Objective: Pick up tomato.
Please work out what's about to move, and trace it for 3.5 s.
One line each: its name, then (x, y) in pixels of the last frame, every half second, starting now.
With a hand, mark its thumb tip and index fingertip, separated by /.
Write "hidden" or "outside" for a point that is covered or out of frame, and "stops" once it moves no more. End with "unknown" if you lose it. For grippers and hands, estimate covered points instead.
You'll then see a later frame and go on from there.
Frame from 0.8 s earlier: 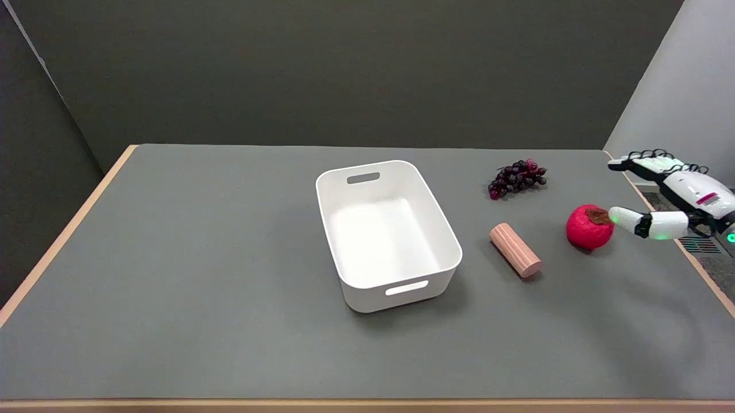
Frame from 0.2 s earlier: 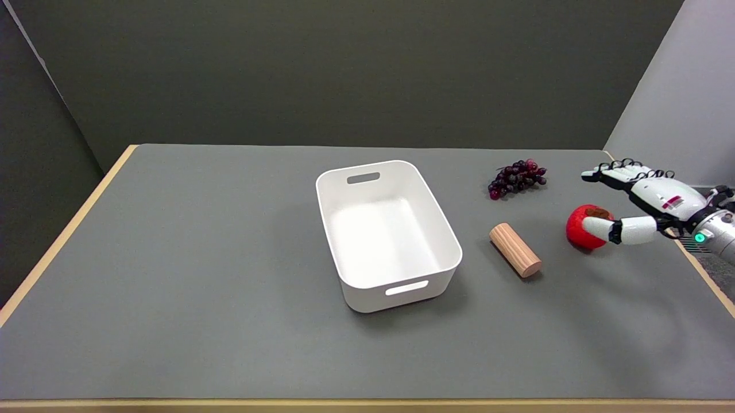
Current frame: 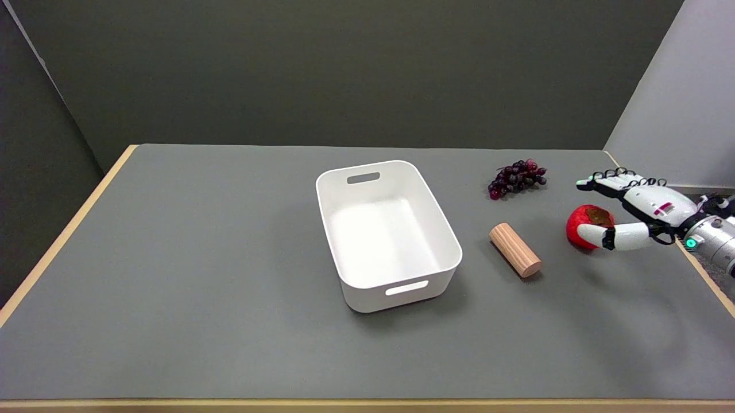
red tomato: (589, 227) (589, 227) (589, 227) (590, 228) (590, 232) (588, 224) (577, 184) (554, 138)
white five-fingered robot hand: (579, 229)/(577, 185) (566, 239)/(565, 194) (565, 241)/(563, 197) (569, 246)/(562, 202) (572, 257)/(566, 212) (563, 250)/(569, 206) (549, 212)/(558, 162) (524, 172)/(533, 112)

